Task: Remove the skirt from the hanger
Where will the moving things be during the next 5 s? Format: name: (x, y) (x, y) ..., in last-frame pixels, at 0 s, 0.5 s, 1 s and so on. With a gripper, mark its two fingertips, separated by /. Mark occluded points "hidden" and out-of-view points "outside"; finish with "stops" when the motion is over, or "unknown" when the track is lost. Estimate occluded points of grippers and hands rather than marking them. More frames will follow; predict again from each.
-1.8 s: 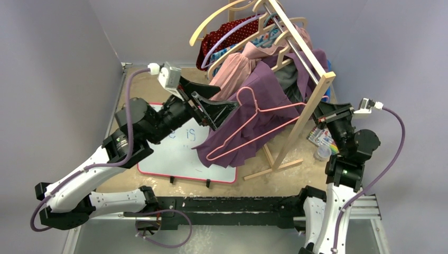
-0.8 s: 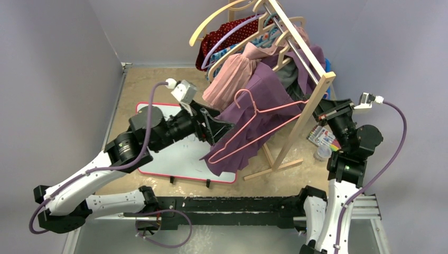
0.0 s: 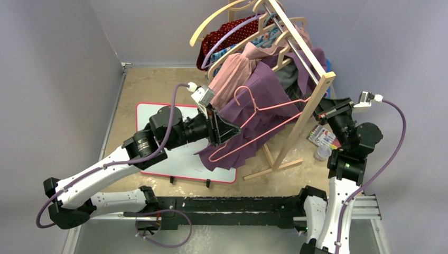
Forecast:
pink wire hanger: (262, 125) (262, 124) (263, 118) (266, 110) (277, 109) (295, 105) (308, 98) (308, 99) (299, 103) (293, 107) (293, 107)
robot's left gripper: (240, 128)/(242, 129) (238, 133)/(238, 133) (238, 127)/(238, 127) (241, 118)/(241, 118) (255, 116)/(255, 116) (277, 115)/(277, 115) (288, 104)/(288, 104) (288, 107)/(288, 107) (285, 108)/(285, 108) stops
robot's right gripper: (308, 94)/(308, 94) (308, 95)/(308, 95) (308, 98)/(309, 99) (306, 107)/(324, 107) (322, 109)/(347, 112) (324, 108)/(350, 111) (323, 109)/(350, 111) (324, 108)/(350, 111) (321, 89)/(341, 84) (319, 96)/(343, 87) (305, 103)/(322, 92)

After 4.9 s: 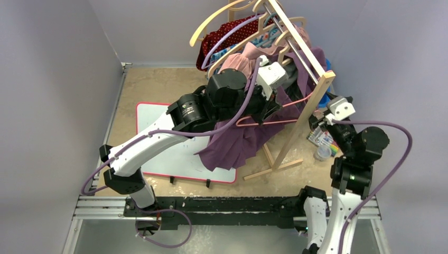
robot's left gripper: (282, 106)/(282, 106) (282, 106)/(282, 106) (275, 99)/(283, 107) (237, 79)/(259, 99) (222, 85)/(245, 103) (231, 91)/(252, 110) (236, 105)/(251, 122) (248, 119)/(250, 121) (250, 117)/(250, 117) (254, 108)/(254, 108) (245, 110)/(245, 110)
robot's right gripper: (306, 104)/(325, 92) (301, 101)/(306, 97) (303, 103)/(303, 103) (305, 97)/(305, 97) (306, 91)/(306, 91) (303, 94)/(303, 94) (305, 94)/(305, 94) (305, 92)/(305, 92) (305, 95)/(305, 95) (305, 89)/(306, 89) (301, 92)/(302, 91)

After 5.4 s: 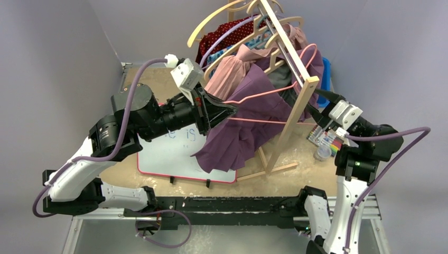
pink wire hanger: (284, 101) (285, 99) (284, 97) (286, 90) (292, 98) (286, 102) (277, 106) (273, 112) (274, 118) (280, 116) (281, 116)
robot's left gripper: (238, 107)/(238, 107) (237, 112)/(237, 112) (235, 114)/(235, 114) (244, 101)/(244, 101) (254, 106)/(254, 106) (240, 107)/(240, 107) (240, 112)/(240, 112) (229, 123)/(229, 123) (234, 133)/(234, 133) (234, 136)/(237, 151) (219, 111)/(234, 135)
robot's right gripper: (300, 93)/(307, 84) (312, 95)/(344, 81) (321, 91)/(355, 83) (299, 107)/(324, 94) (309, 112)/(339, 101) (317, 114)/(350, 104) (320, 114)/(354, 105) (323, 114)/(358, 105) (324, 111)/(359, 103) (328, 109)/(364, 102) (328, 108)/(364, 101)

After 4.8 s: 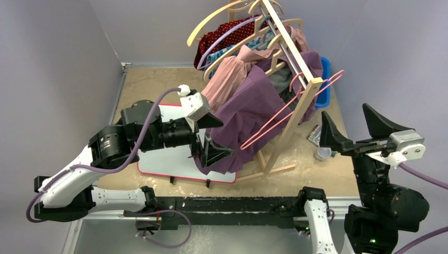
pink wire hanger: (291, 109) (270, 122) (273, 121) (277, 118) (282, 116) (276, 121) (288, 121) (294, 122) (298, 123) (296, 123) (291, 122)
purple pleated skirt: (255, 115) (255, 115) (255, 115) (257, 114) (261, 111) (259, 114) (269, 117) (283, 115) (294, 109) (288, 115) (274, 125)
wooden hanger: (277, 67) (277, 67) (277, 67) (277, 67) (279, 65) (280, 65) (290, 65) (298, 63) (308, 60) (302, 69) (292, 83)
robot's left gripper: (225, 124)/(235, 150) (216, 82)/(239, 99) (230, 84)/(248, 98) (241, 96)/(250, 102) (243, 105)/(244, 106) (246, 104)/(247, 105) (259, 110)/(260, 110) (269, 107)/(270, 107) (281, 102)/(281, 102) (276, 105)/(276, 106) (259, 123)/(259, 124)
robot's right gripper: (328, 108)/(365, 102) (328, 107)/(364, 101) (328, 109)/(364, 103) (327, 110)/(363, 104) (327, 110)/(363, 104) (327, 110)/(363, 104) (327, 110)/(363, 104) (327, 110)/(362, 104) (327, 111)/(363, 104) (327, 111)/(362, 104) (323, 79)/(350, 81)

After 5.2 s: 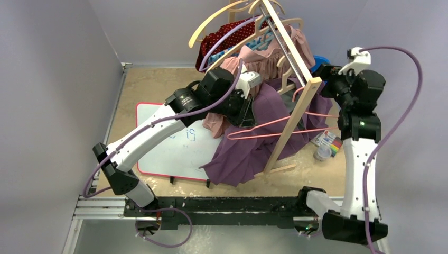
pink wire hanger: (288, 122) (277, 126) (283, 126) (283, 124) (283, 123) (283, 122) (283, 123) (283, 124) (279, 126) stops
robot's left gripper: (257, 123)/(257, 124) (255, 122)/(255, 123) (255, 123)/(255, 123) (254, 124)/(255, 124) (253, 126)/(253, 126) (252, 122)/(253, 123) (251, 122)/(251, 123) (252, 123)/(252, 124) (254, 124)/(254, 124) (240, 108)/(254, 120) (256, 78)/(272, 88)
robot's right gripper: (307, 76)/(329, 78) (296, 87)/(317, 82) (294, 85)/(310, 80) (303, 83)/(309, 82) (314, 80)/(314, 80) (314, 82)/(315, 82) (303, 80)/(318, 76) (284, 89)/(293, 82) (278, 85)/(278, 85) (278, 86)/(279, 85) (274, 88)/(275, 87)

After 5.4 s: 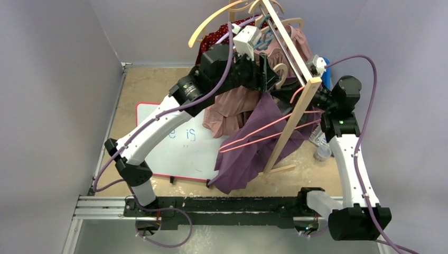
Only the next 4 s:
purple pleated skirt: (266, 137) (265, 139) (264, 140) (263, 142) (262, 141) (262, 139) (262, 141) (272, 141) (319, 82)
wooden hanger: (283, 93) (282, 97) (281, 101) (279, 105) (278, 104) (277, 101) (284, 91) (292, 75) (269, 88)
robot's left gripper: (269, 73)/(281, 77) (285, 80)/(285, 80) (282, 84)/(283, 84) (282, 85)/(283, 85) (279, 87)/(279, 88) (265, 87)/(265, 87) (265, 77)/(265, 77) (268, 62)/(268, 62) (249, 71)/(249, 71)
robot's right gripper: (273, 91)/(274, 89) (272, 94)/(273, 92) (290, 85)/(310, 81) (294, 89)/(307, 88) (307, 85)/(308, 85) (316, 86)/(316, 86) (297, 95)/(297, 95) (310, 85)/(310, 85) (359, 6)/(359, 6)

